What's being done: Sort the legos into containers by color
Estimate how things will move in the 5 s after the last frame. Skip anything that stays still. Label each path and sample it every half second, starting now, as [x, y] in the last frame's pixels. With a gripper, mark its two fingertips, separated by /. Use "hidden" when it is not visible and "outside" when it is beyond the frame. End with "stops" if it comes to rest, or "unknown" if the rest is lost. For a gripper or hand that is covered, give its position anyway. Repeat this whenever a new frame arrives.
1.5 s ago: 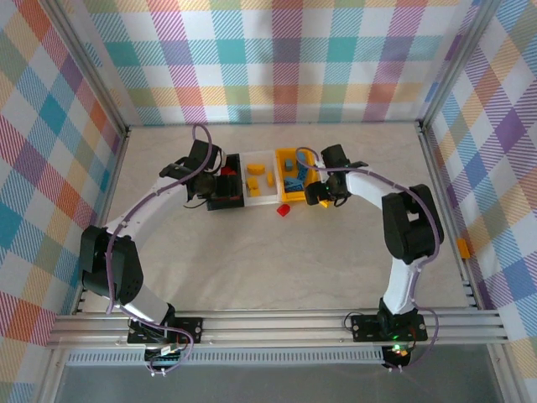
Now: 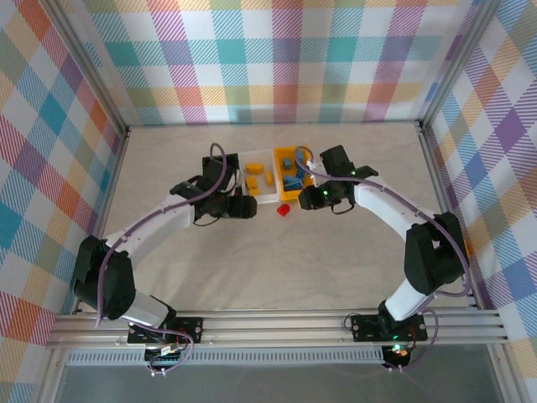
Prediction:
robot's left gripper: [229, 208]/[251, 208] [217, 215]/[240, 214] [216, 221]/[240, 221] [215, 225]/[240, 223] [212, 230]/[239, 225] [205, 232]/[232, 225] [202, 234]/[229, 227] [203, 234]/[229, 227] [203, 235]/[229, 228] [202, 237]/[229, 230] [193, 236]/[220, 229]
robot's right gripper: [303, 203]/[310, 201] [263, 172]/[269, 171] [254, 168]/[267, 166] [277, 190]/[297, 186] [281, 231]/[302, 223] [273, 223]/[293, 213] [274, 222]/[293, 211] [273, 220]/[289, 210] [273, 217]/[283, 210] [277, 219]/[284, 215] [268, 213]/[275, 210]

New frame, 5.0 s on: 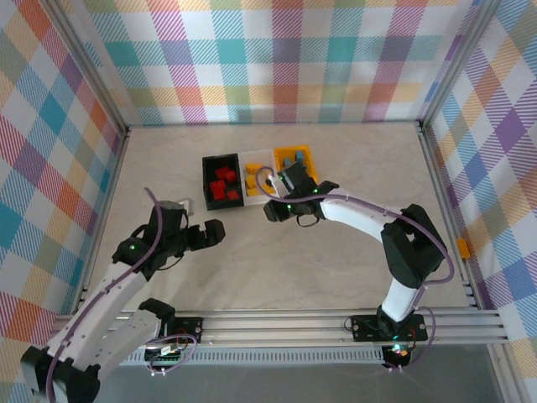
robot's left gripper: [193, 236]/[220, 229] [179, 236]/[206, 228] [178, 237]/[206, 229] [178, 237]/[206, 229] [177, 236]/[205, 227] [180, 225]/[209, 216] [166, 213]/[197, 204] [151, 204]/[182, 196] [169, 202]/[198, 199] stops
robot's right gripper: [268, 213]/[275, 209] [229, 175]/[235, 173] [214, 171]/[221, 170] [212, 175]/[223, 173] [226, 165]/[239, 161] [312, 194]/[341, 185] [347, 198]/[376, 194] [347, 193]/[376, 190] [348, 199]/[378, 196] [351, 193]/[380, 190] [354, 192]/[382, 191]

